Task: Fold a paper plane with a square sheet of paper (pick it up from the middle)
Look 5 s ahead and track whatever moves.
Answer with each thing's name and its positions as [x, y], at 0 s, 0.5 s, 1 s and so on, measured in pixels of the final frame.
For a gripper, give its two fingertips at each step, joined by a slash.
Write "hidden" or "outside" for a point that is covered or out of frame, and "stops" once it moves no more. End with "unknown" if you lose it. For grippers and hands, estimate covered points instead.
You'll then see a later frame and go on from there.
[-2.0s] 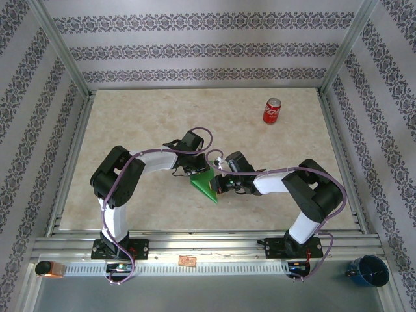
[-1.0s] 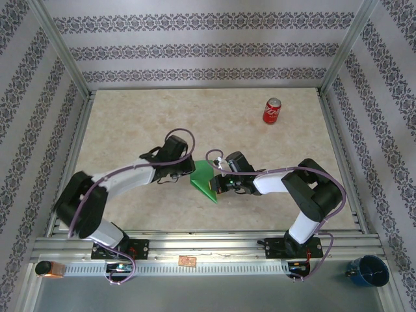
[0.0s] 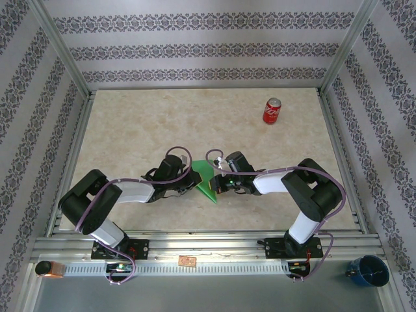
robot's right gripper: [210, 185]/[210, 185] [210, 185]/[210, 185] [210, 185]/[210, 185] [209, 184]/[213, 183] [209, 182]/[210, 183] [204, 193]/[204, 193] [205, 194]/[205, 194] [208, 198]/[208, 198] [205, 197]/[206, 197] [208, 202]/[208, 202] [209, 203]/[209, 203]

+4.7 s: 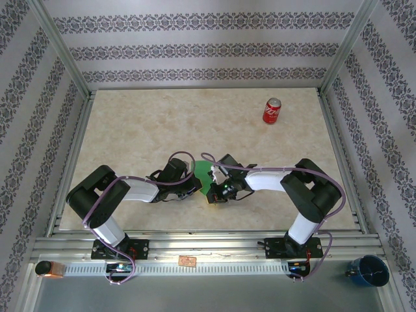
robot's left gripper: [201, 187]/[201, 187] [201, 186]/[201, 186] [201, 186]/[201, 186] [201, 186]/[201, 186] [202, 187]/[202, 187] [201, 187]/[202, 187] [202, 186]/[202, 186] [205, 187]/[205, 187] [201, 187]/[201, 187] [191, 182]/[191, 182] [190, 177]/[190, 177]
robot's right gripper: [208, 202]/[208, 202] [211, 204]/[212, 204] [204, 198]/[205, 198] [210, 201]/[210, 201] [215, 205]/[215, 205] [206, 194]/[206, 194] [208, 196]/[208, 196] stops

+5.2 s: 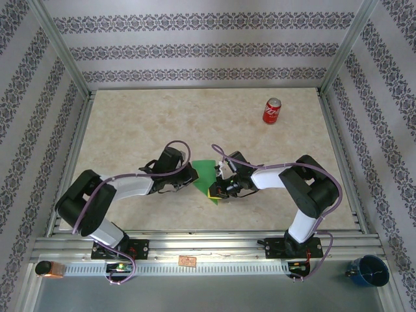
robot's right gripper: [209, 196]/[209, 196] [209, 196]/[210, 196] [203, 191]/[204, 191] [201, 191]/[201, 191] [203, 192]/[203, 192] [202, 189]/[202, 189] [204, 193]/[205, 194] [215, 200]/[216, 200] [219, 198]/[220, 198] [209, 192]/[210, 192] [208, 197]/[210, 198]

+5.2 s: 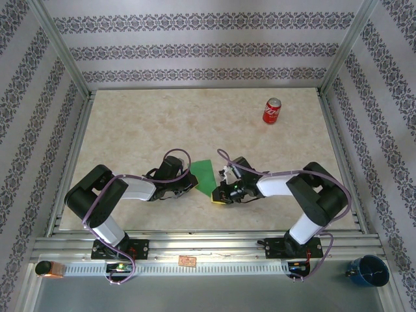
robot's left gripper: [197, 183]/[197, 183] [197, 183]/[197, 183] [196, 183]/[196, 183] [195, 182]/[195, 182] [190, 180]/[195, 177] [185, 180]/[191, 175] [186, 180]/[193, 176] [184, 180]/[193, 174] [184, 178]/[194, 170] [189, 177]/[197, 169] [193, 173]/[197, 167]
robot's right gripper: [211, 200]/[213, 201] [221, 201]/[223, 201] [217, 191]/[220, 192] [217, 188]/[220, 189] [217, 186]/[222, 186] [212, 184]/[217, 185] [210, 181]/[213, 181] [211, 177]/[211, 178] [211, 173]/[211, 173] stops

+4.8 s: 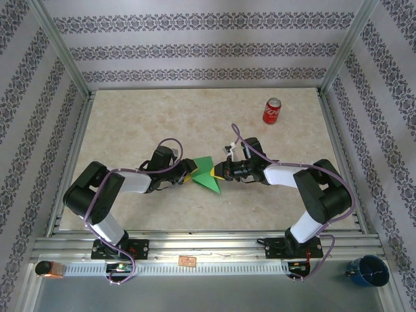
green folded paper: [204, 173] [205, 174] [199, 175] [195, 174] [191, 174] [187, 173] [187, 173] [187, 173] [187, 175] stops
robot's left gripper: [192, 174]/[197, 167] [195, 170]/[196, 168] [190, 166]/[190, 165] [185, 165]/[185, 165] [184, 167]/[184, 166] [184, 166]/[184, 166] [184, 166]/[184, 166] [183, 167]/[183, 167] [182, 168]/[184, 165] [174, 167]/[178, 161] [173, 169]/[177, 163]
robot's right gripper: [211, 174]/[211, 174] [213, 175]/[213, 175] [217, 174]/[222, 175] [209, 189]/[214, 183] [199, 191]/[205, 184] [199, 187]/[203, 182] [200, 186]/[202, 184] [200, 186]/[202, 184] [200, 185]/[201, 185] [198, 184]/[199, 184] [195, 185]/[195, 185]

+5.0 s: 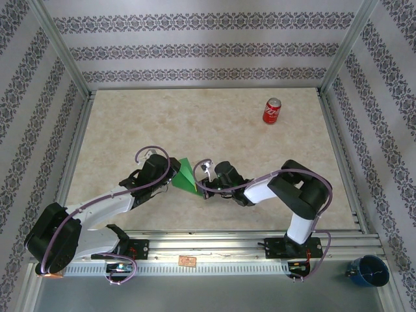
robot's left gripper: [173, 169]/[177, 163] [172, 170]/[176, 165] [174, 171]/[178, 167] [180, 173]/[182, 171] [184, 172]/[184, 171] [186, 170]/[187, 170] [188, 169]/[188, 169] [188, 168]/[188, 167] [189, 168]/[189, 167] [191, 166]/[191, 166] [194, 166]/[194, 166]

